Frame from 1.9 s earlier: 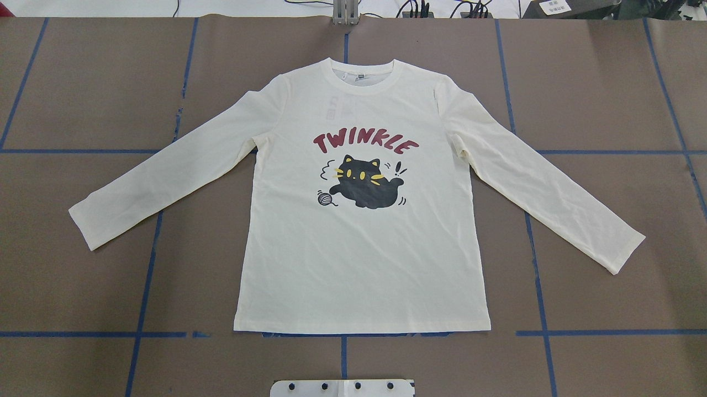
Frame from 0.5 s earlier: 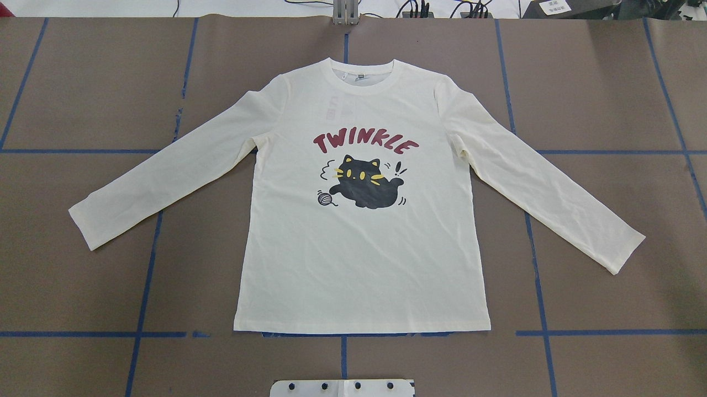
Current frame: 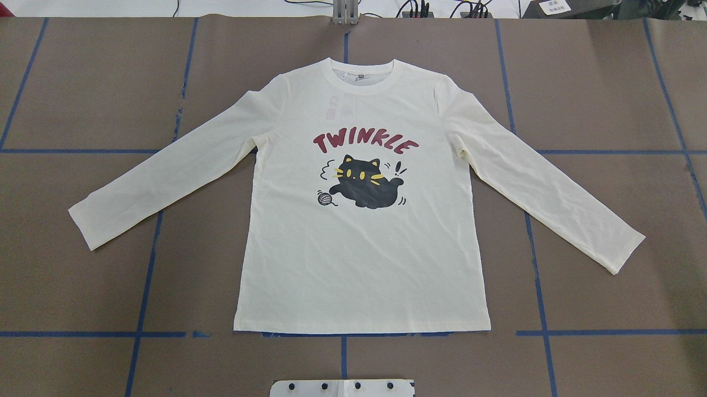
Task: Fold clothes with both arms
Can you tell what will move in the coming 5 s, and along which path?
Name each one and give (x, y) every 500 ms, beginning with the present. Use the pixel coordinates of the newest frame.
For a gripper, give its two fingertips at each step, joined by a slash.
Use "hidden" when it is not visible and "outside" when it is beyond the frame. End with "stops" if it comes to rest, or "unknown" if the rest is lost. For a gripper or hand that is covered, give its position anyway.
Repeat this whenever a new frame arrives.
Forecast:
white long-sleeve cat shirt: (358, 197) (358, 197) (358, 197) (358, 197) (358, 197) (358, 197) (358, 197) (356, 197) (349, 197) (341, 197) (335, 197)
robot's right gripper: outside outside (637, 226)/(669, 226) (630, 233)/(654, 233) (632, 235)/(651, 235) (631, 237)/(644, 237) (630, 235)/(631, 235) (594, 205)/(595, 205) (519, 135)/(520, 135) (437, 69)/(438, 69) (342, 76)/(342, 76)

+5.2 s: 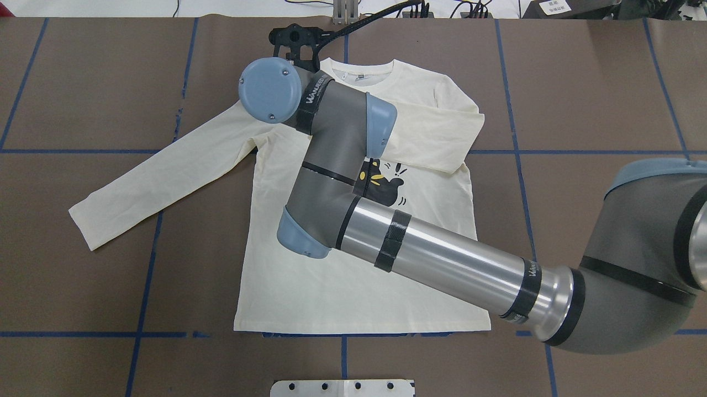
robot's left gripper: outside outside outside outside outside outside/(24, 166) (45, 202)/(81, 220) (59, 223)/(89, 239) (70, 232)/(97, 248) (76, 235)/(100, 250) (81, 237)/(101, 249)
robot's right gripper: (317, 95)/(317, 95) (278, 107)/(279, 107) (256, 102)/(266, 104) (253, 76)/(294, 85) (318, 50)/(363, 51) (435, 50)/(480, 45) (535, 83)/(580, 75) (584, 112)/(629, 100) stops

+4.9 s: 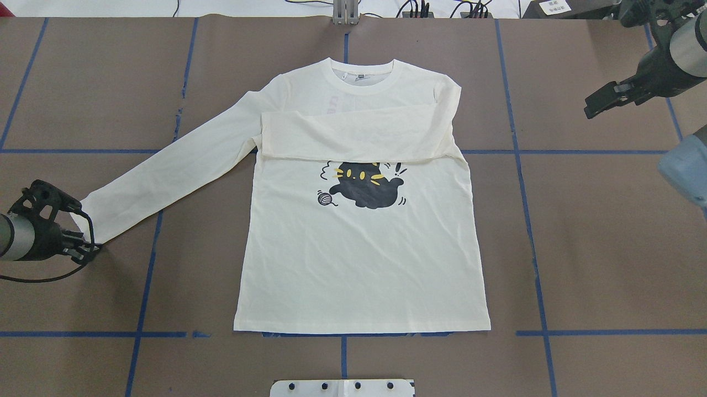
white long-sleeve cat shirt: (334, 198) (334, 198) (337, 198) (342, 198) (351, 198) (360, 199) stops
robot's left gripper: (80, 236)/(101, 249) (93, 242)/(93, 242) (103, 208)/(103, 208) (139, 135)/(139, 135) (214, 78)/(214, 78) (322, 32)/(322, 32) (405, 79)/(405, 79) (425, 114)/(427, 114) (384, 109)/(423, 113) (294, 104)/(334, 116) (237, 132)/(278, 142)
robot's right gripper: (588, 114)/(633, 102) (588, 114)/(633, 101) (591, 116)/(636, 104) (600, 121)/(645, 109) (604, 121)/(650, 109) (605, 120)/(650, 108) (606, 118)/(652, 107) (604, 116)/(651, 106) (585, 110)/(628, 98) (534, 111)/(575, 103) (520, 147)/(563, 145)

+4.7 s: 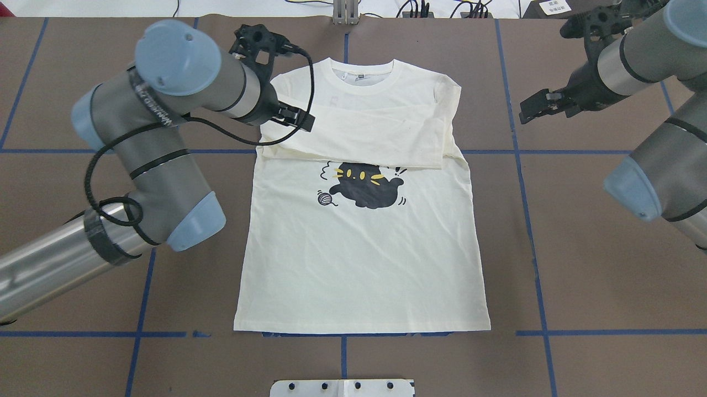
robot's left gripper: (269, 111)/(309, 124) (233, 152)/(275, 159) (223, 217)/(264, 218) (235, 280)/(260, 275) (234, 313)/(254, 309) (232, 327)/(251, 323) (243, 327)/(244, 326) (242, 327)/(242, 326) (245, 323)/(245, 322) (246, 316)/(247, 315) (246, 314)/(247, 313)
robot's right gripper: (524, 119)/(565, 113) (518, 169)/(562, 170) (507, 237)/(549, 245) (489, 282)/(529, 295) (486, 288)/(527, 302) (486, 288)/(527, 302) (486, 288)/(527, 302) (486, 288)/(527, 302) (483, 294)/(519, 310) (473, 303)/(502, 317) (472, 314)/(499, 327)

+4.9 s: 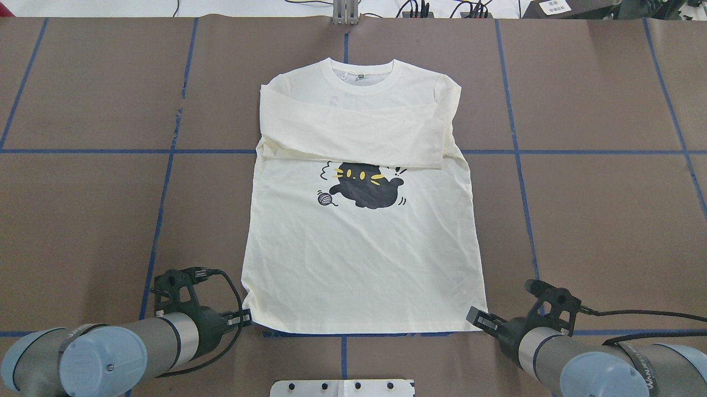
white long-sleeve cat shirt: (361, 201) (361, 201) (361, 201) (363, 209) (361, 235) (357, 235) (356, 213) (355, 190) (355, 174) stops
robot's left gripper: (246, 314)/(247, 314) (245, 312)/(246, 312) (244, 312)/(245, 311) (241, 312)/(241, 312) (198, 338)/(199, 338) (200, 267)/(201, 267) (207, 160)/(208, 160) (216, 115)/(217, 115) (236, 111)/(236, 111) (249, 131)/(250, 131) (238, 133)/(258, 136)
robot's right gripper: (472, 313)/(499, 326) (475, 323)/(490, 330) (483, 326)/(484, 326) (491, 327)/(492, 327) (516, 341)/(518, 342) (508, 285)/(510, 285) (493, 187)/(494, 188) (483, 138)/(484, 138) (468, 128)/(469, 128) (463, 134)/(464, 134) (446, 126)/(466, 131)

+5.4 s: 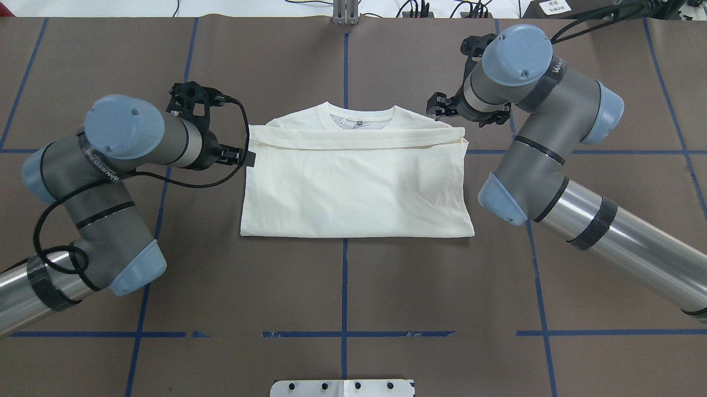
white long-sleeve cat shirt: (355, 174) (355, 174) (355, 174) (355, 174) (355, 174) (354, 174) (333, 167) (309, 149) (306, 145) (302, 141) (300, 138)
robot's left gripper: (211, 156)/(250, 163) (222, 218)/(252, 220) (234, 223)/(254, 223) (241, 224)/(256, 225) (244, 228)/(256, 229) (247, 226)/(248, 226) (208, 159)/(209, 160) (215, 82)/(215, 83) (203, 66)/(213, 68) (185, 69)/(220, 78) (186, 69)/(220, 79)
robot's right gripper: (439, 118)/(477, 123) (438, 116)/(478, 121) (438, 116)/(478, 122) (439, 117)/(479, 122) (439, 117)/(480, 122) (439, 117)/(479, 122) (438, 117)/(478, 122) (436, 116)/(476, 122) (419, 120)/(459, 126) (377, 124)/(409, 134) (369, 137)/(392, 145)

